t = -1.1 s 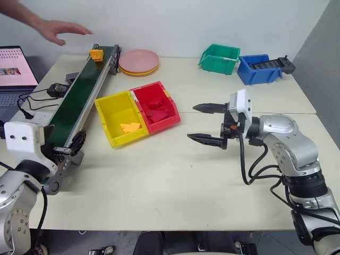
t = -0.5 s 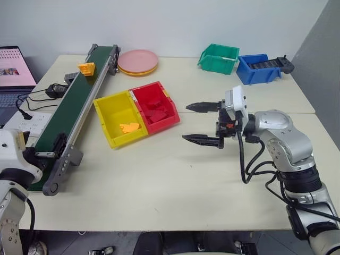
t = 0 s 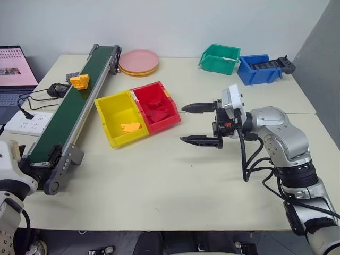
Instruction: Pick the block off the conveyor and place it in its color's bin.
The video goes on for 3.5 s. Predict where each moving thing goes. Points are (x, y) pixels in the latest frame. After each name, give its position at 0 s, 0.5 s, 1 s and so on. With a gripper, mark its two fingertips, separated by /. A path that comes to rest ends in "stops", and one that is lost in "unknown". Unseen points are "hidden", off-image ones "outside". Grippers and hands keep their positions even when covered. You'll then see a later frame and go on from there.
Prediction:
yellow-orange toy block: (80, 82) (71, 98) (58, 118) (45, 140) (55, 140) (98, 98) (112, 102) (114, 123)
left gripper: (24, 145)/(59, 145) (25, 146)/(58, 145) (29, 146)/(60, 144) (30, 145)/(62, 143) (47, 138)/(66, 138) (90, 97)/(108, 98) (104, 98)/(121, 99) (100, 101)/(122, 103)
right gripper: (181, 109)/(180, 139) (180, 117)/(180, 148) (180, 121)/(180, 151) (181, 122)/(182, 154) (183, 120)/(184, 151) (194, 113)/(193, 143) (203, 112)/(198, 141) (205, 108)/(199, 137)

